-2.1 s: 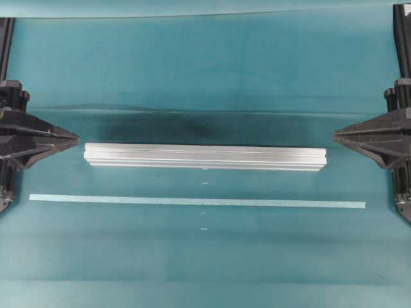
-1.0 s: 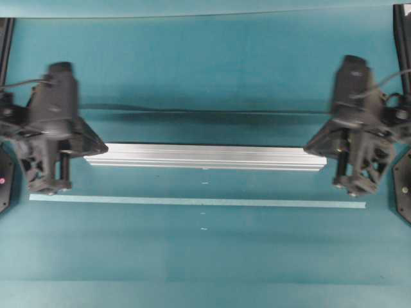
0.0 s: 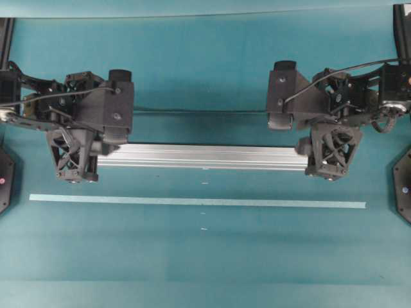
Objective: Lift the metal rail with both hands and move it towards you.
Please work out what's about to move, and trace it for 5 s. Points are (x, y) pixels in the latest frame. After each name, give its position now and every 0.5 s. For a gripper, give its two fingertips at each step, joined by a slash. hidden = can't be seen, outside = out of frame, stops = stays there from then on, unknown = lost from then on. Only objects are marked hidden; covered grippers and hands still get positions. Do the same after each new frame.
silver metal rail: (205, 157) (205, 157) (205, 157) (205, 157) (205, 157) (205, 157) (205, 157) (205, 157) (206, 152) (207, 145) (208, 135)
robot's left gripper: (134, 136)/(132, 152) (135, 126)/(131, 172) (139, 128)/(138, 171) (143, 134)/(142, 175) (148, 138)/(149, 177) (149, 139)/(150, 178) (153, 153)/(153, 170) (154, 155)/(154, 169) (150, 152)/(150, 167) (139, 142)/(140, 160) (129, 131)/(130, 152)
robot's right gripper: (292, 157)/(293, 132) (289, 165)/(292, 122) (283, 173)/(286, 133) (276, 179)/(278, 141) (273, 180)/(276, 144) (275, 181)/(278, 144) (275, 174)/(276, 155) (275, 173)/(276, 158) (275, 175)/(276, 159) (292, 160)/(294, 142) (309, 152)/(311, 131)

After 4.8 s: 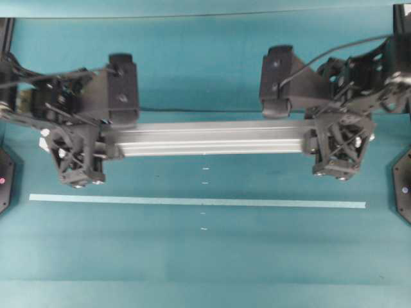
silver metal rail: (207, 138) (211, 131) (213, 127) (215, 139) (215, 160) (211, 169) (208, 176) (207, 182) (205, 184) (204, 186) (205, 188)
robot's left gripper: (132, 135)/(134, 154) (121, 124)/(122, 146) (128, 122)/(128, 146) (124, 134)/(125, 156) (135, 157)/(137, 176) (140, 166)/(141, 183) (142, 172)/(143, 189) (143, 177)/(144, 193) (144, 179)/(145, 194) (144, 181)/(145, 196) (147, 183)/(148, 198)
robot's right gripper: (301, 153)/(303, 133) (324, 152)/(326, 129) (331, 152)/(333, 128) (324, 162)/(326, 139) (306, 178)/(308, 159) (292, 186)/(295, 169) (284, 191)/(287, 174) (280, 196)/(283, 180) (277, 198)/(279, 182) (277, 200)/(279, 184) (278, 201)/(280, 186)

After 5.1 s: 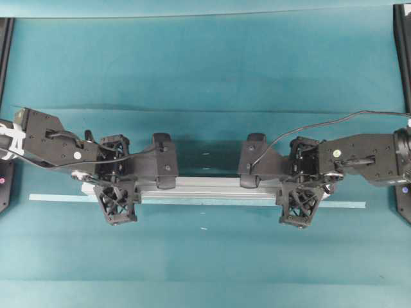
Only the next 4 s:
robot's left gripper: (147, 183)/(148, 199) (145, 183)/(147, 198) (146, 183)/(147, 199) (148, 184)/(149, 199) (150, 172)/(153, 211) (149, 173)/(153, 212) (140, 166)/(144, 207) (133, 146)/(132, 194) (114, 125)/(109, 180)
robot's right gripper: (278, 201)/(281, 186) (275, 202)/(278, 186) (275, 201)/(277, 186) (274, 201)/(277, 186) (272, 210)/(281, 174) (272, 211)/(281, 175) (266, 207)/(275, 170) (270, 192)/(277, 151) (279, 178)/(283, 131)

